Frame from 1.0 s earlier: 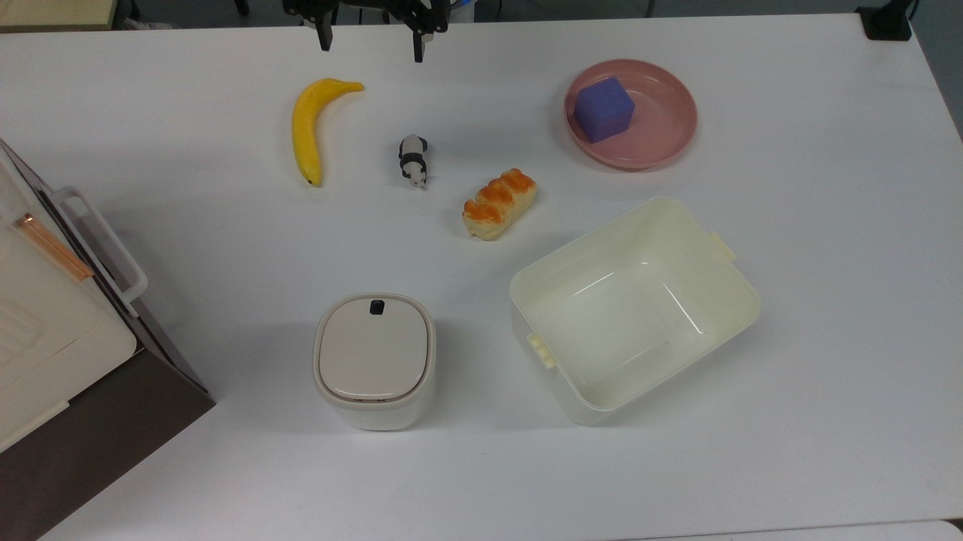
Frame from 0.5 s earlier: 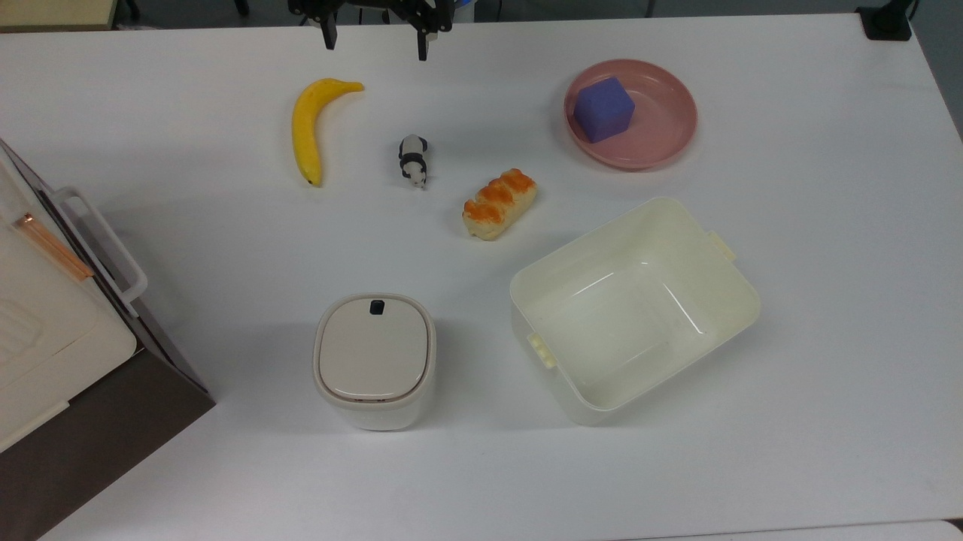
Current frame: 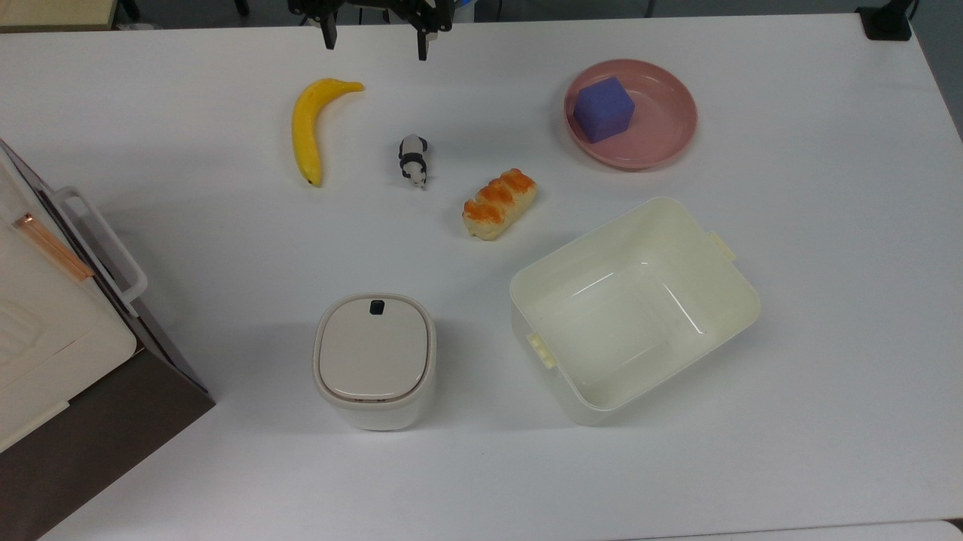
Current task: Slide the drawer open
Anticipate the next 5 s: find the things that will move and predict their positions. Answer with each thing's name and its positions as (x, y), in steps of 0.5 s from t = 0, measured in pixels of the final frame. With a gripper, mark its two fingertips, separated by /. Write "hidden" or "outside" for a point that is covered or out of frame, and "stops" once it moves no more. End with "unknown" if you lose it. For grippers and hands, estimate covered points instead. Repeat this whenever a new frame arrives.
gripper: (336, 43)/(420, 54) (343, 50)/(429, 48) (338, 79)/(414, 49) (250, 164)/(326, 137) (163, 212)/(242, 191) (117, 231)/(197, 215) (103, 229)/(178, 215) (91, 226)/(162, 215) (81, 232)/(143, 221) (100, 237)/(126, 232) (104, 237)/(116, 235)

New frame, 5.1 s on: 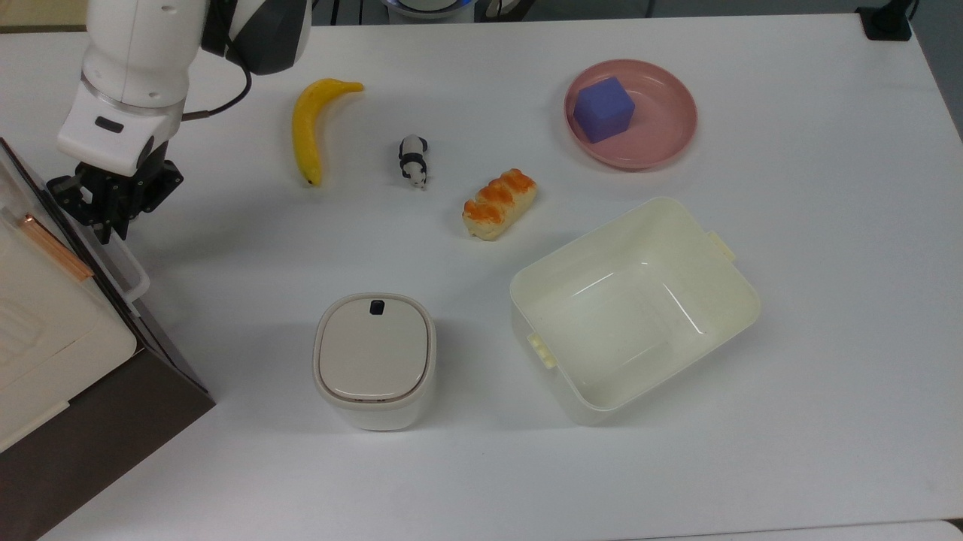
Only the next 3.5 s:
wooden drawer with white handle: (42, 289) (54, 281) (104, 247) (118, 240) stops
gripper: (104, 237)/(116, 235) (115, 232)/(126, 229) (171, 199)/(181, 196) (180, 192)/(197, 188) (187, 191)/(245, 175) (285, 137)/(359, 117) (311, 95)/(396, 92) (324, 74)/(406, 83)

